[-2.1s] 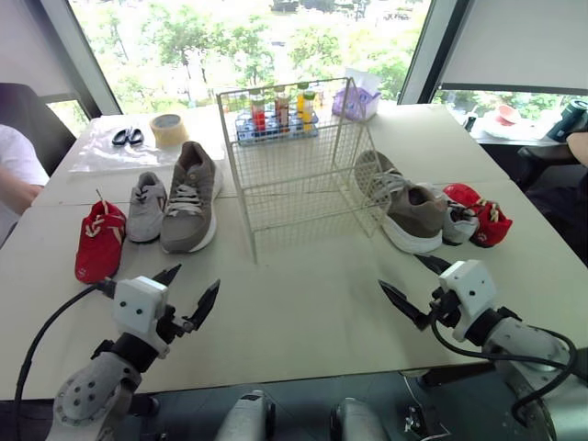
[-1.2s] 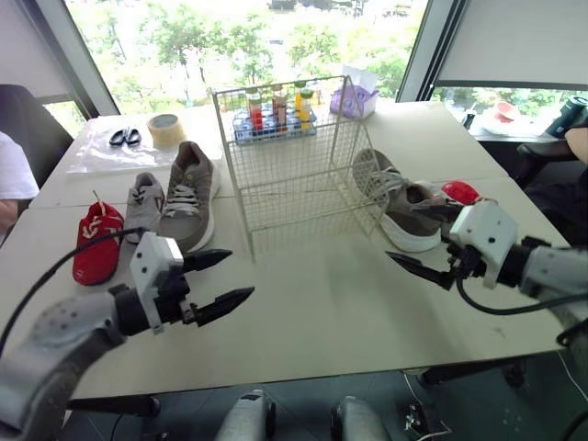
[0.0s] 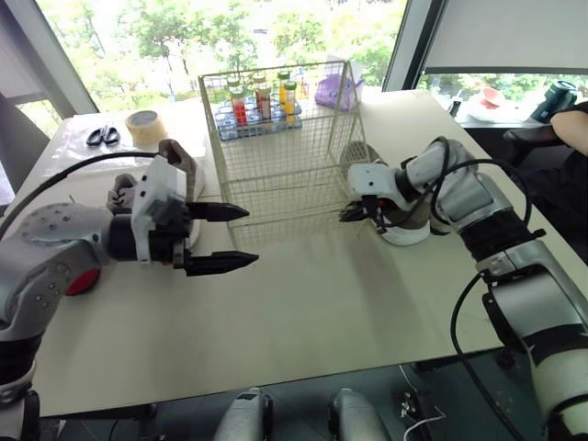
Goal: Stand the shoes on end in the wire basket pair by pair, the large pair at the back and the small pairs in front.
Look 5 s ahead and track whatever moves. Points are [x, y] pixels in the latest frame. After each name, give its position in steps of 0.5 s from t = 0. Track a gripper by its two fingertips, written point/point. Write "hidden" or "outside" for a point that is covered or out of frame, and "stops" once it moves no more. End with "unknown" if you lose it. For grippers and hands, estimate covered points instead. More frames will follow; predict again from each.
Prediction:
white wire basket: [286, 159] [285, 163] [285, 168] stops
large gray-brown sneaker: [386, 193] [386, 193] [386, 193] [386, 193] [386, 193] [386, 193] [386, 193] [386, 193] [386, 193] [385, 192] [429, 105]
small white sneaker with dark laces: [436, 205] [436, 205] [436, 205] [436, 205] [436, 205] [436, 205] [436, 205] [433, 203] [425, 201] [418, 199] [410, 197]
left gripper: [250, 213]/[259, 256] [251, 205]/[261, 249] [253, 197]/[263, 242] [254, 189]/[266, 234] [257, 189]/[268, 234] [258, 189]/[269, 234] [259, 189]/[270, 234] [264, 188]/[274, 233] [271, 187]/[280, 231] [273, 185]/[282, 230] [268, 161]/[282, 202]
right gripper: [340, 211]/[338, 220] [337, 219]/[334, 227] [333, 226]/[331, 234] [330, 233]/[327, 242] [334, 234]/[332, 242] [365, 209]/[352, 225] [403, 178]/[377, 204] [427, 184]/[393, 202] [422, 202]/[394, 212] [413, 197]/[399, 206] [462, 122]/[456, 135]

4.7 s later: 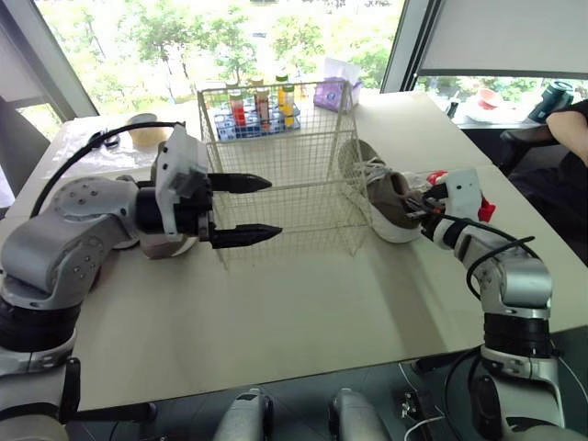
large gray-brown sneaker: [384, 191] [458, 48] [322, 72] [299, 62] [301, 70] [304, 78] [307, 59] [308, 48] [300, 52] [288, 41] [326, 38]
small white sneaker with dark laces: [414, 198] [408, 197] stops
left gripper: [273, 185]/[283, 229] [265, 145]/[281, 184] [208, 85]/[217, 97] [193, 100]/[202, 114] [198, 104]/[208, 112] [202, 109]/[214, 109] [213, 101]/[226, 95] [222, 101]/[234, 94] [221, 107]/[232, 103] [223, 125]/[241, 123] [208, 132]/[225, 135]
right gripper: [409, 197]/[402, 202] [498, 72]/[492, 90] [411, 63]/[404, 97] [393, 59]/[390, 88] [412, 42]/[392, 94] [432, 25]/[394, 100] [401, 58]/[372, 97] [375, 53]/[356, 56] [373, 13]/[355, 12] [381, 0]/[364, 0] [367, 0]/[356, 0]

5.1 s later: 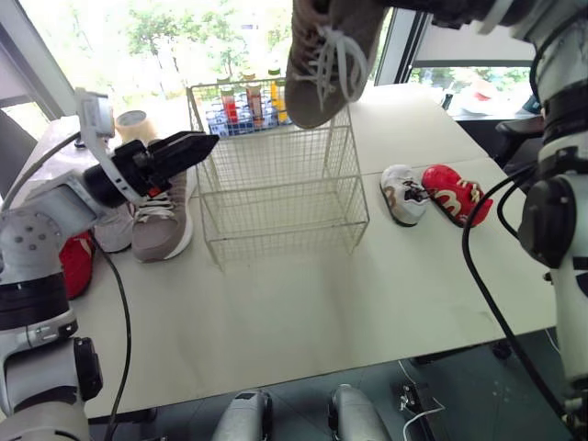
large gray-brown sneaker: [335, 39] [327, 52] [318, 66] [320, 74] [313, 80] [298, 103] [298, 103] [299, 103] [303, 104] stops
left gripper: [204, 132]/[220, 137] [205, 135]/[222, 140] [207, 137]/[225, 143] [213, 140]/[231, 147] [229, 147]/[247, 157] [233, 149]/[253, 159] [183, 125]/[210, 139] [153, 137]/[186, 147] [174, 159]/[206, 169] [178, 161]/[211, 171] [131, 137]/[147, 136]
right gripper: [363, 0]/[354, 0] [352, 17]/[341, 34] [342, 33]/[329, 68] [345, 85]/[326, 130] [364, 48]/[344, 80] [408, 45]/[379, 78] [424, 86]/[389, 121] [408, 140]/[375, 169] [395, 153]/[363, 180] [392, 158]/[360, 186] [420, 106]/[388, 146]

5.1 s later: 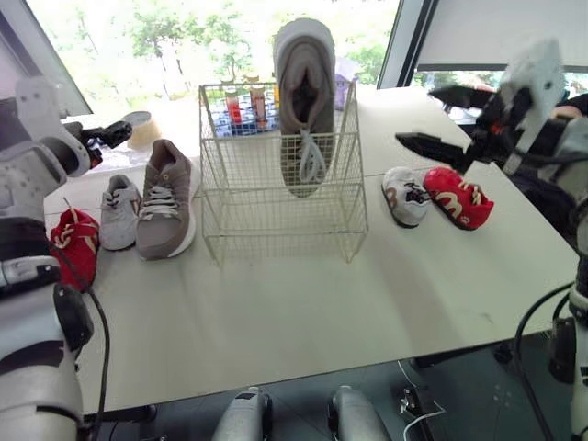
white wire basket: [284, 173] [284, 173] [286, 173] [288, 173] [288, 173] [288, 173] [288, 173] [291, 171] [297, 177] stops
large gray-brown sneaker: [307, 104] [307, 104] [309, 104] [310, 104] [310, 102] [311, 99] [313, 99] [315, 101] [318, 114] stops
large gray-brown sneaker: [167, 200] [167, 200] [167, 200] [169, 200] [158, 132] [161, 25] [218, 6] [233, 33] [236, 64] [243, 89] [248, 112]
small white sneaker with dark laces: [407, 197] [407, 197] [407, 197] [407, 197] [407, 197] [408, 196] [409, 195] [412, 195] [415, 203] stops
left gripper: [119, 130]/[131, 127] [133, 146]/[144, 147] [153, 172]/[162, 179] [165, 187]/[173, 194] [151, 119]/[158, 129] [148, 10]/[160, 23] [198, 2]/[212, 4] [199, 16]/[219, 16] [208, 69]/[229, 69] [204, 100]/[241, 106] [199, 92]/[250, 103]
right gripper: [427, 93]/[395, 136] [407, 87]/[377, 131] [403, 86]/[372, 130] [404, 85]/[371, 128] [403, 85]/[369, 129] [403, 87]/[368, 131] [409, 83]/[371, 127] [413, 81]/[373, 126] [413, 79]/[374, 126] [414, 79]/[375, 126] [412, 84]/[373, 130]

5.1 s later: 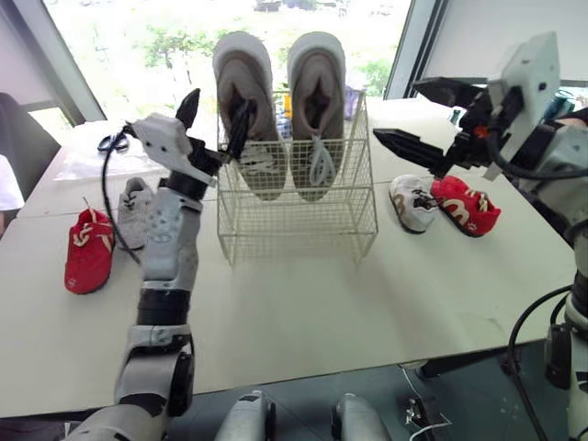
large gray-brown sneaker: [316, 115] [309, 113] [307, 113] [307, 113] [307, 113] [306, 111] stops
large gray-brown sneaker: [249, 115] [240, 114] [236, 114] [235, 114] [235, 114] [234, 112] stops
small white sneaker with dark laces: [413, 204] [408, 202] [407, 201] [407, 200] [406, 198] [373, 178] [329, 152] [324, 132] [322, 112] [333, 89] [328, 76]
left gripper: [198, 88]/[251, 100] [231, 159]/[255, 186] [258, 188]/[273, 220] [266, 191]/[282, 223] [268, 190]/[285, 223] [259, 168]/[276, 192] [247, 138]/[262, 152] [252, 130]/[267, 138] [258, 124]/[273, 126] [274, 115]/[289, 113] [274, 108]/[289, 104]
right gripper: [412, 85]/[372, 130] [448, 149]/[406, 170] [435, 188]/[408, 200] [418, 196]/[402, 210] [413, 194]/[404, 206] [392, 172]/[386, 190] [366, 144]/[360, 172] [379, 139]/[371, 160] [393, 136]/[384, 148] [371, 109]/[356, 107] [371, 56]/[355, 54]

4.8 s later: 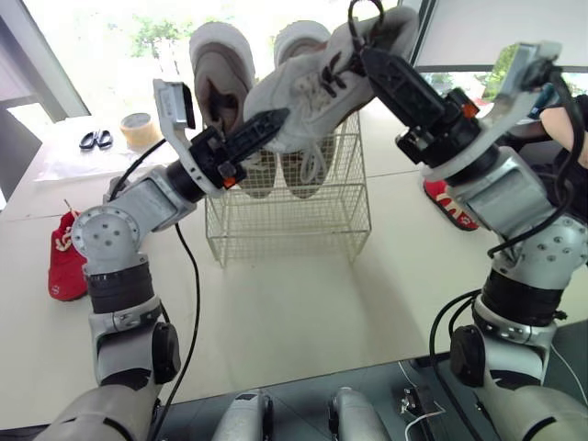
small white sneaker with dark laces: [329, 82] [327, 63] [327, 77] [338, 128] [335, 161] [326, 171] stops
left gripper: [275, 112]/[289, 109] [274, 99]/[288, 94] [270, 120]/[288, 121] [244, 140]/[261, 146] [244, 147]/[262, 155] [243, 153]/[262, 162] [143, 120]/[175, 125] [127, 171]/[139, 173] [105, 179]/[116, 186] [109, 188]/[119, 195] [114, 197]/[123, 203]
right gripper: [378, 53]/[361, 51] [356, 62]/[342, 61] [356, 71]/[344, 75] [354, 111]/[347, 130] [346, 141]/[340, 163] [348, 123]/[346, 168] [366, 80]/[360, 151] [338, 103]/[331, 174] [340, 112]/[330, 181] stops

